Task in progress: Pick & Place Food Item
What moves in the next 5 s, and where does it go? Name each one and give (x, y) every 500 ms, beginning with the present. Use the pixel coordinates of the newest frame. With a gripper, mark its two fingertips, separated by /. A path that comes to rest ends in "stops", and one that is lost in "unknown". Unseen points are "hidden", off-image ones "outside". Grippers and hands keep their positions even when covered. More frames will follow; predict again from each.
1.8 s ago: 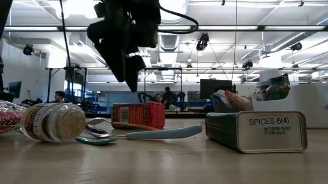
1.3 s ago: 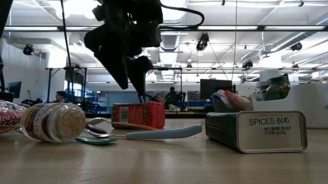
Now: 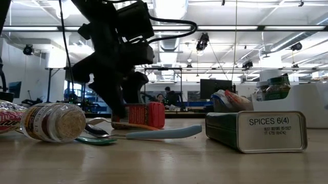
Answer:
red spice tin: (138, 116) (163, 63) hidden hidden hidden hidden hidden hidden hidden hidden (241, 1)
robot's left gripper: (139, 115)/(125, 117) (146, 99)/(140, 89) outside outside outside outside outside outside outside outside outside

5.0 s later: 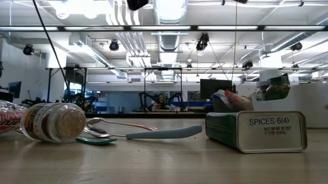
red spice tin: (241, 1) (292, 33) (313, 60) (308, 80) (299, 93) (292, 96) (286, 97) (281, 98) stops
robot's left gripper: outside outside (121, 2)/outside outside outside outside (117, 5)/outside (124, 38)/(118, 14) (128, 92)/(113, 83) (124, 116)/(101, 118) (116, 124)/(105, 127)
robot's right gripper: outside (286, 35)/(296, 38) (322, 62)/outside (311, 78)/(323, 76) (308, 98)/(320, 97) (310, 104)/(321, 102) (299, 88)/(316, 87) (290, 49)/(303, 55) (286, 16)/(299, 32) (311, 7)/(326, 26) (310, 7)/(323, 27)

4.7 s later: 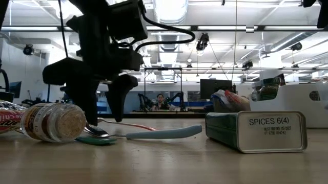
red-handled spoon: (118, 124) (120, 116) (128, 82) hidden hidden hidden hidden hidden hidden hidden (244, 4)
robot's left gripper: (120, 122)/(96, 126) (108, 126)/(107, 126) (147, 60)/(147, 60) outside outside outside outside outside outside outside outside
robot's right gripper: (310, 7)/(324, 27) (310, 7)/(323, 27) outside/(278, 5) outside outside outside outside outside outside outside outside

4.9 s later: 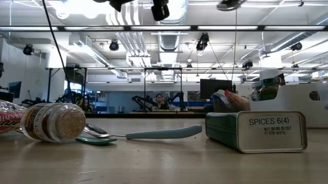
red-handled spoon: (233, 2) (287, 14) (319, 21) hidden hidden hidden hidden hidden hidden hidden hidden
robot's left gripper: outside outside outside outside outside outside outside outside (163, 7)/outside (144, 32)/(135, 12) (138, 84)/(120, 72)

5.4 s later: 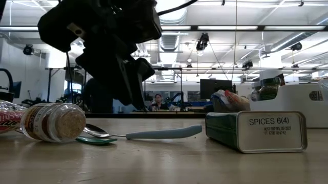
blue-handled spoon: (143, 133) (143, 133) (143, 133) (142, 134) (139, 135) (135, 135) (134, 135) (133, 136) (132, 137) (161, 86) (189, 34)
clear spice jar: (53, 123) (52, 123) (50, 123) (53, 123) (56, 122) (56, 122) (56, 122) (54, 122) (51, 123) (58, 122) (65, 122)
green-handled utensil: (82, 139) (86, 137) (90, 136) (93, 136) (96, 136) (96, 136) (96, 136) (93, 136) (89, 137) stops
robot's left gripper: (142, 108)/(129, 104) (141, 131)/(119, 135) (142, 132)/(132, 135) (137, 135)/(127, 137) (144, 128)/(133, 129) (155, 118)/(136, 118) (151, 119)/(116, 122) (174, 148)/(146, 157) (160, 155)/(157, 156) (202, 62)/(202, 61) outside

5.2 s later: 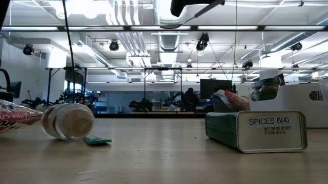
blue-handled spoon: (201, 13) (201, 9) (202, 7) (202, 8) (201, 9) (202, 9) (209, 14) (250, 19) (290, 23) hidden hidden

